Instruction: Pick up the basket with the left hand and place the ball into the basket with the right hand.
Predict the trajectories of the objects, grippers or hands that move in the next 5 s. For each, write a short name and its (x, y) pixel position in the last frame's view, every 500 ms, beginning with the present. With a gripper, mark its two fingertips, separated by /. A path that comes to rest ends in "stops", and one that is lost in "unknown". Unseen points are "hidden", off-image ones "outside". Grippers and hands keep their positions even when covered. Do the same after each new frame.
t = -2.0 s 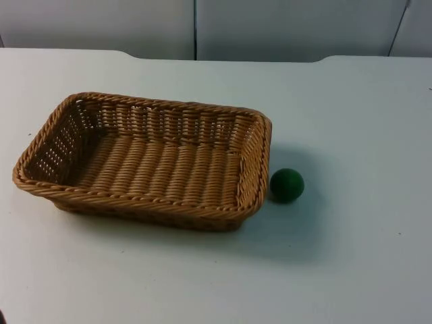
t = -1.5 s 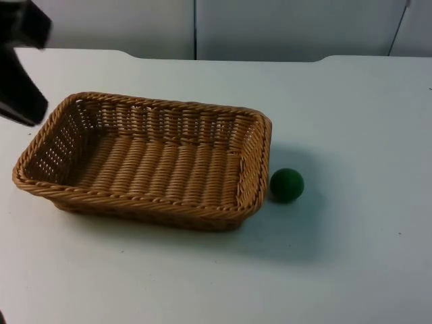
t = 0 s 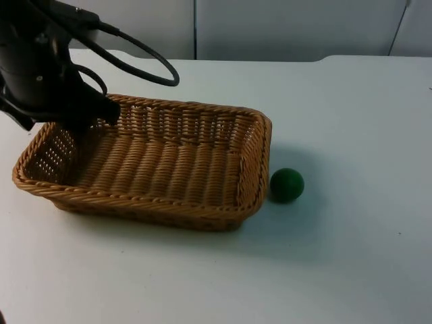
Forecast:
brown wicker basket: (147, 162) (147, 162) (149, 162) (149, 161) (159, 136) (154, 134) (147, 116) (150, 91) stops
green ball: (287, 185) (287, 185) (287, 185) (287, 185) (287, 185) (296, 182) (291, 180) (287, 185) stops
left gripper: (81, 140)/(29, 130) (80, 144)/(30, 127) (71, 159)/(36, 143) (69, 163)/(41, 148) (64, 135)/(43, 130) (57, 113)/(34, 107) (45, 100)/(19, 97) (41, 93)/(15, 96) (41, 102)/(14, 106) stops

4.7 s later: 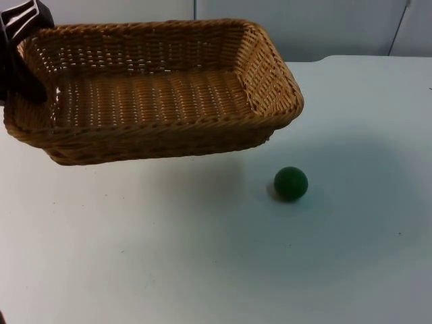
green ball: (291, 184) (287, 185) (288, 182) (290, 180) (291, 181) (290, 180) (291, 181) (290, 182) (286, 184) (280, 186) (284, 173)
right gripper: outside outside outside outside outside (350, 165)/(352, 147) (305, 166)/(321, 139) (294, 180)/(310, 152) (281, 189)/(296, 162) (273, 203)/(286, 175) (274, 186)/(288, 161)

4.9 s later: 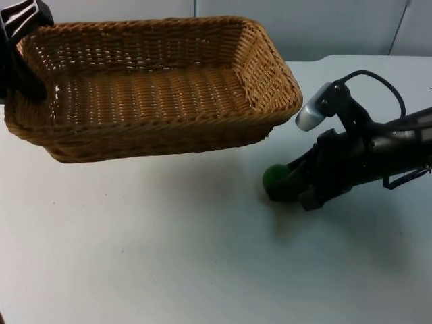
brown wicker basket: (151, 88) (151, 87) (151, 87) (151, 87) (151, 87) (151, 87) (150, 88) (150, 91) (150, 91) (150, 92) (152, 104)
green ball: (279, 182) (301, 136) (343, 72) hidden (188, 5) (169, 24) (153, 51) (171, 93) (235, 116) (247, 116) (248, 127)
left gripper: (42, 99)/(15, 103) (42, 99)/(15, 103) (42, 99)/(15, 103) (42, 99)/(15, 103) (42, 99)/(15, 103) (42, 99)/(15, 103) (42, 99)/(15, 103) (42, 99)/(15, 103) (42, 99)/(15, 103) (42, 99)/(15, 103) (46, 112)/(20, 115)
right gripper: (269, 195)/(283, 170) (291, 152)/(305, 126) (327, 89)/(347, 62) (285, 9)/(302, 0) (193, 22)/(210, 0) (155, 42)/(173, 16) (138, 61)/(157, 33) (138, 61)/(164, 26) outside outside outside

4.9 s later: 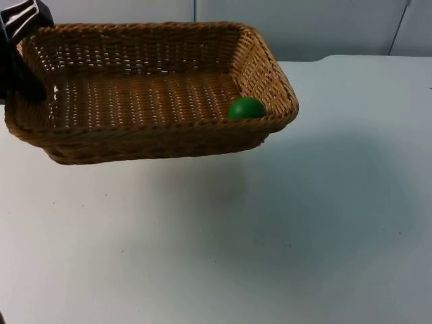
brown wicker basket: (149, 91) (164, 155) (165, 143) (163, 152) (161, 162) stops
green ball: (246, 115) (255, 173) (216, 113) (211, 122) (223, 129) stops
left gripper: (42, 100)/(15, 104) (64, 159)/(39, 161) (70, 159)/(47, 164) (68, 162)/(45, 169) (83, 155)/(38, 182) (57, 156)/(16, 183) (42, 152)/(1, 179) outside outside outside outside

